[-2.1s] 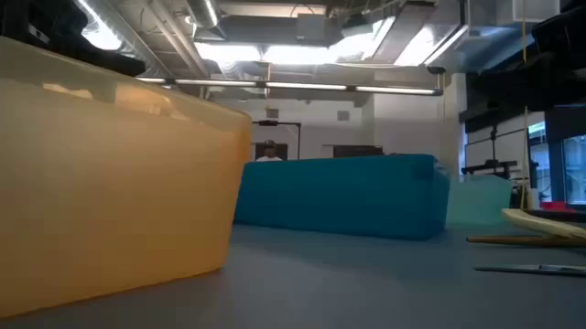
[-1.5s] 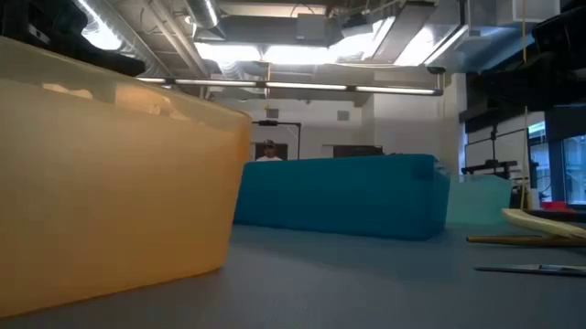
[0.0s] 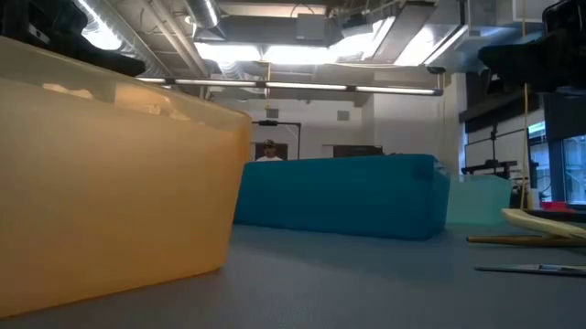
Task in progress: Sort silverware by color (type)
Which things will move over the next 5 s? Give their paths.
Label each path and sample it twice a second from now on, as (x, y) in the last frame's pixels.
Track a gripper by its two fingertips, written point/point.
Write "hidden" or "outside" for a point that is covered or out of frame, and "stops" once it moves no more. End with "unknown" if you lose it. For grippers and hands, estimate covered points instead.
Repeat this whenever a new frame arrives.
robot's right gripper: (480, 56)/(479, 56) (485, 44)/(465, 60) outside/(470, 23) outside/(450, 28) outside/(441, 30) (498, 35)/(450, 70) (547, 94)/(477, 111) (582, 159)/(499, 162) (581, 207)/(498, 201) (576, 237)/(497, 226) (576, 241)/(503, 231)

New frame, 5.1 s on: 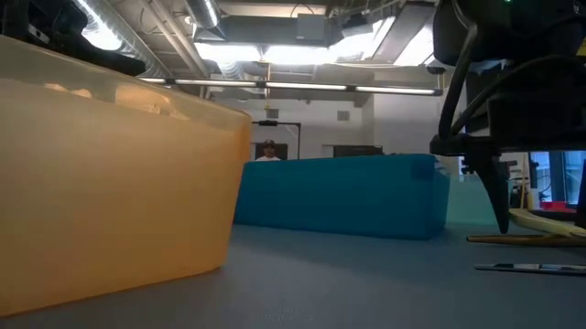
cream-handled utensil: (551, 224) (549, 222) (530, 181) (509, 136) (482, 86) (442, 36) (447, 84) (446, 137) hidden hidden hidden
robot's left gripper: (144, 67)/(144, 67) (144, 67)/(144, 67) (144, 67)/(144, 67) (146, 49)/(146, 49) (148, 47)/(148, 47) (151, 46)/(147, 39) (150, 38)/(146, 30) (151, 39)/(149, 31) (151, 35)/(152, 27) (159, 33)/(162, 26) (158, 39)/(162, 32)
robot's right gripper: (574, 241)/(506, 232) (558, 239)/(522, 234) (549, 238)/(533, 236) (541, 198)/(527, 197) (515, 110)/(502, 112) (475, 59)/(467, 60) (467, 94)/(463, 95) (447, 161)/(447, 161) (450, 184)/(450, 183) (443, 186)/(444, 186) (443, 187)/(444, 186)

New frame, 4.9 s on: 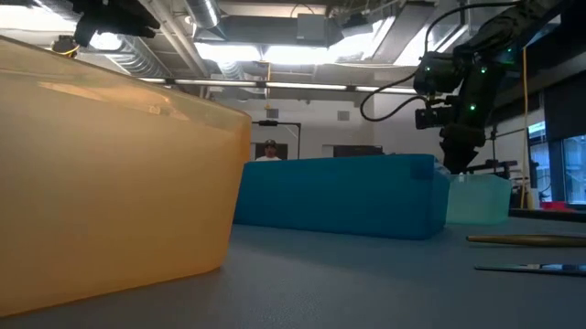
robot's left gripper: (159, 36)/(163, 29) (128, 79)/(135, 74) (120, 111)/(129, 110) (116, 118)/(124, 117) (114, 160)/(124, 159) (99, 186)/(109, 185) (96, 188)/(106, 188) (96, 189)/(108, 188) (96, 188)/(116, 186) (95, 194)/(115, 192) (89, 208)/(110, 206)

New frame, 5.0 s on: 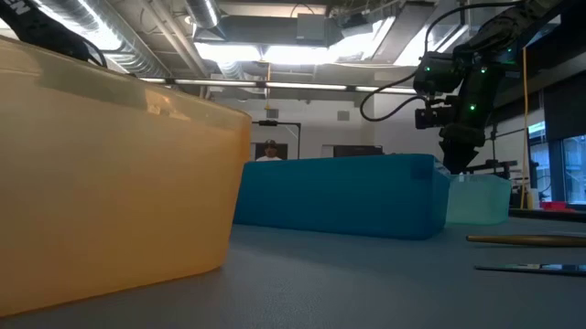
cream-handled knife: hidden hidden hidden hidden hidden (224, 103) (233, 108) (244, 113) (255, 117) stops
robot's left gripper: (89, 208)/(110, 206) (90, 208)/(104, 207) (93, 207)/(102, 206) (141, 169)/(148, 166) (210, 110)/(214, 106) (242, 80)/(245, 77) (261, 93)/(263, 91) (266, 88)/(269, 86) (290, 86)/(292, 85) stops
robot's right gripper: (442, 187)/(443, 186) (442, 187)/(443, 186) (442, 187)/(443, 186) (442, 186)/(443, 186) (408, 154)/(417, 160) (355, 88)/(363, 108) (334, 49)/(340, 74) (308, 52)/(314, 78) (284, 45)/(290, 72) (294, 75)/(304, 101) (289, 68)/(298, 94)

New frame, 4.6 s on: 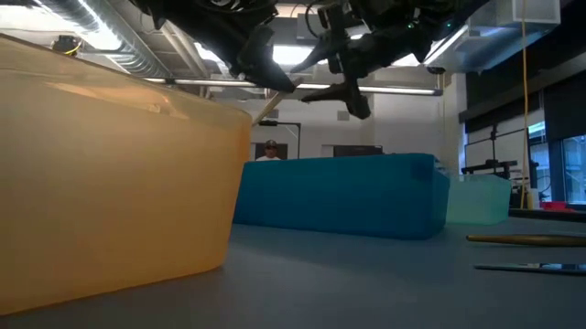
cream-handled knife: (257, 119) (257, 118) (257, 118) (256, 117) (256, 116) (265, 117) (274, 118) (292, 120) (352, 110) (400, 135) (410, 147)
robot's right gripper: (293, 73)/(302, 99) (290, 69)/(299, 95) (291, 72)/(297, 91) (294, 81)/(295, 83) (294, 81)/(294, 82) (294, 81)/(294, 82) (306, 87)/(307, 88) (329, 86)/(329, 87) (387, 66)/(387, 67) (438, 90)/(438, 90) (434, 127)/(434, 127)

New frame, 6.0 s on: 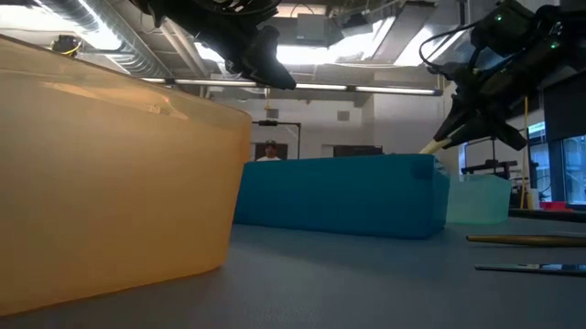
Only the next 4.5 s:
robot's left gripper: (287, 87)/(295, 87) (288, 87)/(296, 86) (288, 87)/(296, 86) (288, 87)/(296, 86) (286, 88)/(295, 86) (275, 91)/(286, 88) (233, 124)/(246, 119) (199, 142)/(217, 139) (170, 170)/(191, 167) (174, 184)/(195, 178)
robot's right gripper: (436, 141)/(442, 147) (436, 141)/(442, 147) (437, 143)/(450, 154) stops

